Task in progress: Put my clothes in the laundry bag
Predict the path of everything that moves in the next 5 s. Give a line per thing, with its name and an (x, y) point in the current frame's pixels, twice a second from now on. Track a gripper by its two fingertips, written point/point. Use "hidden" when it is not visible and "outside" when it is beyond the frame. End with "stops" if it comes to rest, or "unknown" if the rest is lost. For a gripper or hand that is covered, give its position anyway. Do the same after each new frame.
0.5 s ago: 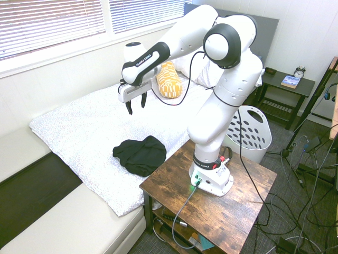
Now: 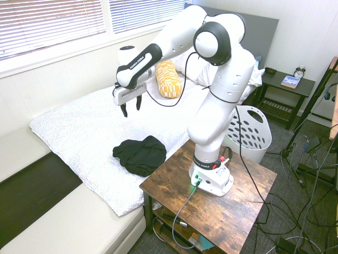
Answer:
black garment: (141, 156) (141, 156) (141, 156) (141, 156) (141, 156) (143, 156) (145, 157) (148, 157) (148, 153) (149, 134) (175, 96)
robot gripper: (126, 117)/(138, 110) (123, 132)/(134, 123) (119, 147)/(130, 135) (119, 159)/(128, 145) (123, 163)/(130, 147) (128, 164)/(134, 149) (132, 164)/(138, 151) (137, 159)/(139, 153) (138, 150)/(140, 146) (142, 122)/(145, 117) (169, 82)/(172, 77)

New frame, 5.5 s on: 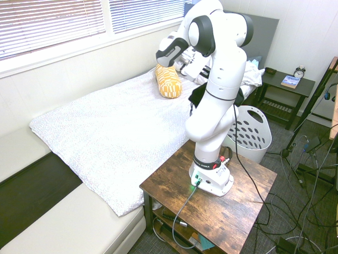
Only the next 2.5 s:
black garment: (217, 95) (242, 107) (237, 124) (233, 140) hidden hidden
robot gripper: (211, 79)/(213, 75) (237, 92)/(239, 88) (228, 104)/(235, 100) (218, 114)/(231, 109) (187, 104)/(198, 99) (141, 109)/(153, 101)

